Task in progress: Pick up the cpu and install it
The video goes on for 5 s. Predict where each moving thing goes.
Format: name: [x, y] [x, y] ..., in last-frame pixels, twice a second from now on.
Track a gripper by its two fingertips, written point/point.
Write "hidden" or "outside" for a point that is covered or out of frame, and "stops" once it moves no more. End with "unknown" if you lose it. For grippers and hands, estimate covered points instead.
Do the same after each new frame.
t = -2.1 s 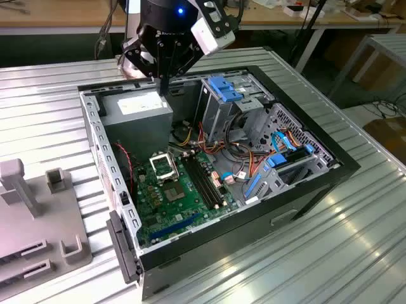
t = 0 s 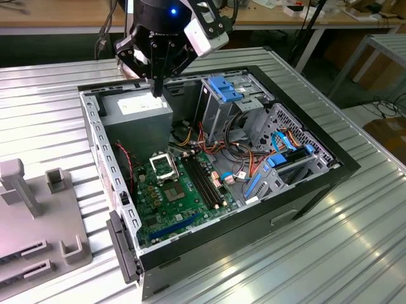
gripper: [156, 94]/[156, 94] [156, 94]/[156, 94] [154, 94]/[153, 94] [150, 95]/[149, 95] [145, 96]/[144, 96] [142, 97]/[142, 97] [140, 97]/[139, 97] [137, 98]/[136, 98] [133, 99]/[133, 99] [131, 100]/[131, 100] [129, 100]/[129, 100]

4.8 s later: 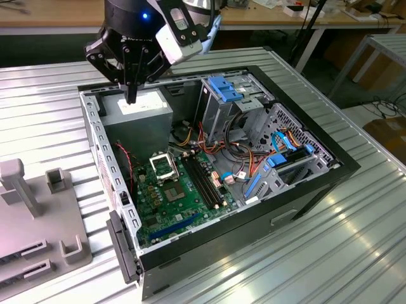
gripper: [130, 100]/[130, 100] [128, 100]/[128, 100] [126, 101]/[126, 101] [124, 102]/[124, 102] [122, 102]/[121, 102] [120, 103]/[119, 103] [117, 103]/[117, 103] [115, 104]/[115, 104] [113, 104]/[113, 104] [110, 105]/[110, 105] [108, 105]/[107, 105]

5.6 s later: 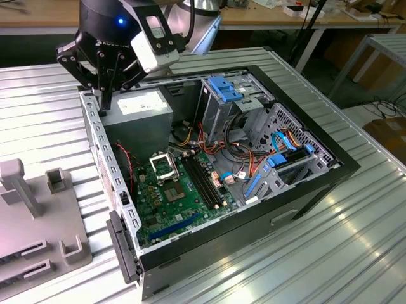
gripper: [105, 106]/[104, 106] [102, 106]/[102, 106] [99, 107]/[99, 107] [96, 108]/[95, 108] [92, 109]/[91, 109] [89, 109]/[89, 109] [87, 110]/[86, 110] [84, 110]/[84, 110] [81, 111]/[80, 111] [77, 112]/[77, 112] [76, 112]/[75, 112]

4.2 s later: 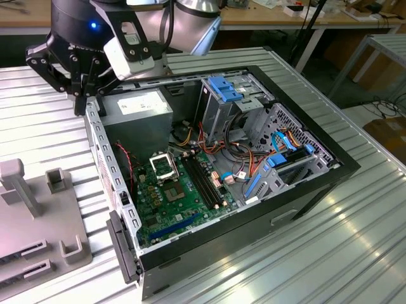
gripper: [80, 111]/[79, 111] [76, 112]/[76, 112] [76, 112]/[75, 112] [74, 112]/[73, 112] [71, 113]/[70, 113] [67, 113]/[67, 113] [63, 114]/[63, 114] [51, 116]/[50, 116] [36, 119]/[36, 119] [28, 121]/[27, 121] [17, 124]/[17, 124]

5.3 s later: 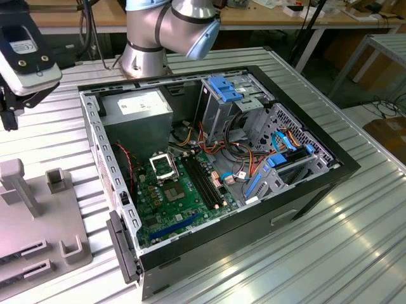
gripper: [11, 125]/[10, 126] outside outside outside outside outside outside outside outside outside outside

